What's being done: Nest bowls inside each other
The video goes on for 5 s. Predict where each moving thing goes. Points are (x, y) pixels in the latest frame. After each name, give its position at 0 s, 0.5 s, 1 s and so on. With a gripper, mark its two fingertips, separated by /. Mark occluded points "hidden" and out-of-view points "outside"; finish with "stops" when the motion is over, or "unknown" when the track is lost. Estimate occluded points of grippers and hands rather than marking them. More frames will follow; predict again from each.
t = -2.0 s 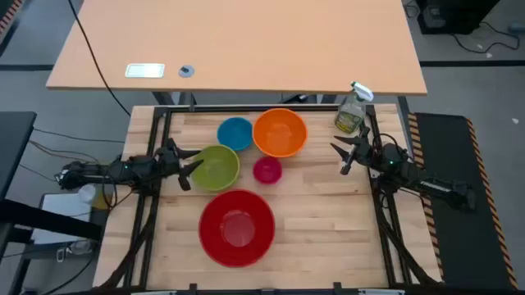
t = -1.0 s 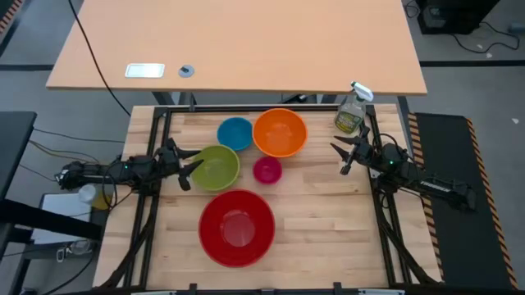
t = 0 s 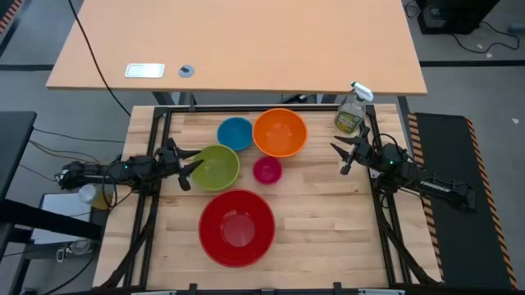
robot's left gripper: (201, 152)/(204, 160) (201, 152)/(204, 160) (198, 148)/(199, 152) (194, 144)/(193, 147) (189, 140)/(185, 143) (190, 143)/(189, 147) (192, 145)/(194, 149) (198, 142)/(202, 147) (200, 142)/(205, 148) stops
robot's right gripper: (331, 142)/(334, 137) (331, 142)/(334, 137) (331, 142)/(334, 137) (345, 127)/(344, 126) (347, 127)/(344, 127) (321, 124)/(320, 124) (301, 131)/(305, 130) (308, 143)/(318, 142) (308, 142)/(320, 142) (305, 138)/(314, 140) (295, 141)/(303, 143)

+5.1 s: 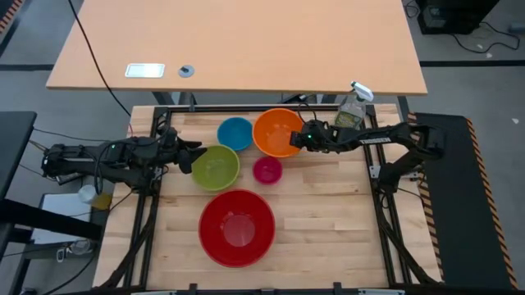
orange bowl: (280, 133) (276, 134) (276, 135) (272, 135) (261, 153) (250, 181) (244, 202) (238, 222) (240, 227) stops
robot's left gripper: (202, 143)/(207, 148) (202, 143)/(207, 148) (202, 143)/(207, 148) (202, 143)/(207, 148) (203, 155)/(207, 161) (204, 163)/(207, 170) (203, 175)/(204, 182) (191, 170)/(194, 178) (184, 171)/(189, 177) (184, 165)/(192, 169) (188, 165)/(198, 167)
robot's right gripper: (295, 141)/(302, 143) (294, 138)/(299, 140) (296, 139)/(297, 139) (291, 136)/(292, 136) (275, 143)/(276, 143) (261, 162)/(261, 162) (247, 196)/(247, 195) (246, 198)/(246, 198) (245, 205)/(248, 199) (253, 199)/(258, 191) (254, 190)/(260, 180)

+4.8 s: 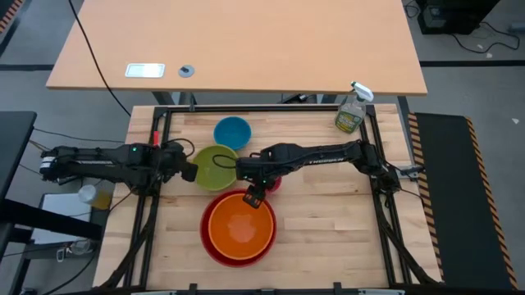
green bowl: (215, 168) (215, 168) (212, 173) (212, 173) (211, 161) (208, 174) (222, 204) (241, 227) (248, 234) stops
robot's left gripper: (184, 165)/(193, 169) (194, 171)/(202, 172) (197, 173)/(197, 173) (198, 169)/(198, 169) (196, 150)/(196, 150) (199, 161)/(199, 161) (214, 191)/(214, 191) (235, 212)/(235, 212) (235, 218)/(235, 218) (234, 212)/(240, 216) (225, 202)/(233, 207)
robot's right gripper: (254, 195)/(260, 185) (252, 184)/(258, 174) (253, 180)/(259, 169) (253, 178)/(260, 168) (262, 147)/(269, 138) (270, 138)/(277, 129) (288, 117)/(295, 107) (303, 95)/(310, 85) (297, 94)/(303, 84) (295, 97)/(300, 87) (291, 94)/(295, 85)

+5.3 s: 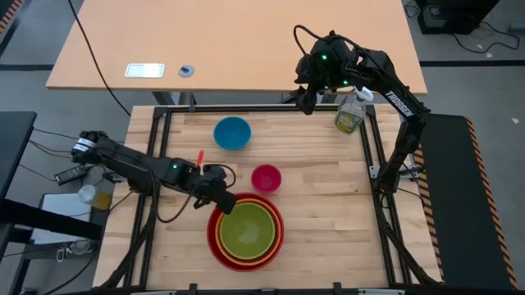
robot's left gripper: (223, 197)/(231, 202) (246, 199)/(249, 207) (242, 188)/(247, 196) (224, 153)/(230, 160) (216, 129)/(222, 131) (208, 112)/(213, 114) (209, 119)/(214, 120) (216, 128)/(224, 129) (219, 132)/(223, 134) (221, 133)/(221, 133) (217, 127)/(217, 127)
robot's right gripper: (290, 94)/(294, 84) (286, 114)/(289, 104) (292, 128)/(294, 120) (281, 144)/(285, 138) (273, 145)/(277, 139) (268, 143)/(272, 137) stops

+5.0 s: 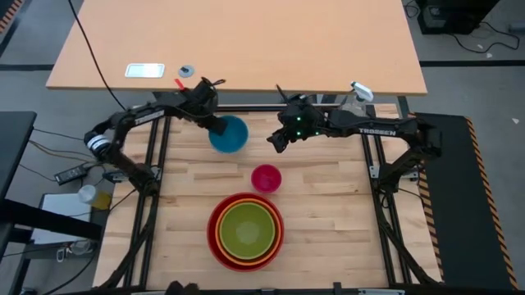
blue bowl: (228, 134) (235, 167) (242, 200) (247, 227) (246, 231) stops
small pink bowl: (266, 179) (266, 179) (266, 179) (266, 179) (266, 179) (266, 179) (266, 179) (267, 178) (272, 179) (273, 181) (263, 194)
robot's left gripper: (217, 127)/(217, 127) (220, 139)/(220, 140) (232, 187)/(232, 188) (235, 217)/(235, 217) (233, 217)/(234, 217) (231, 215)/(236, 219) (228, 207)/(238, 216) (216, 172)/(227, 181) (213, 169)/(223, 178) (213, 170)/(223, 179) (214, 157)/(223, 166)
robot's right gripper: (267, 139)/(272, 135) (276, 140)/(281, 135) (276, 143)/(280, 137) (273, 146)/(276, 140) (272, 147)/(275, 141) (273, 148)/(276, 142) (272, 164)/(275, 157) (273, 173)/(276, 166) (274, 171)/(274, 169) (274, 165)/(275, 164) (260, 181)/(260, 181)

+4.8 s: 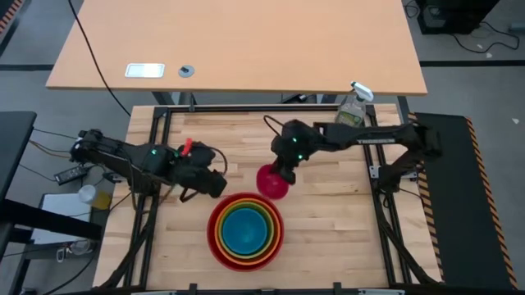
small pink bowl: (272, 182) (248, 213) (243, 229) stops
robot's left gripper: (212, 164)/(222, 173) (213, 150)/(221, 160) (213, 149)/(220, 159) (213, 149)/(220, 159) (212, 148)/(219, 160) (208, 150)/(211, 161) (198, 145)/(199, 150) (193, 144)/(192, 147) (199, 150)/(199, 152) (200, 152)/(200, 153) (199, 150)/(202, 156)
robot's right gripper: (269, 171)/(269, 171) (247, 202)/(247, 201) (245, 213)/(245, 213) (247, 218)/(248, 217) (247, 218)/(249, 211) (250, 197)/(252, 189) (281, 165)/(282, 160) (311, 150)/(312, 147) (322, 147)/(322, 146) (325, 150)/(324, 149) (323, 153)/(324, 150)

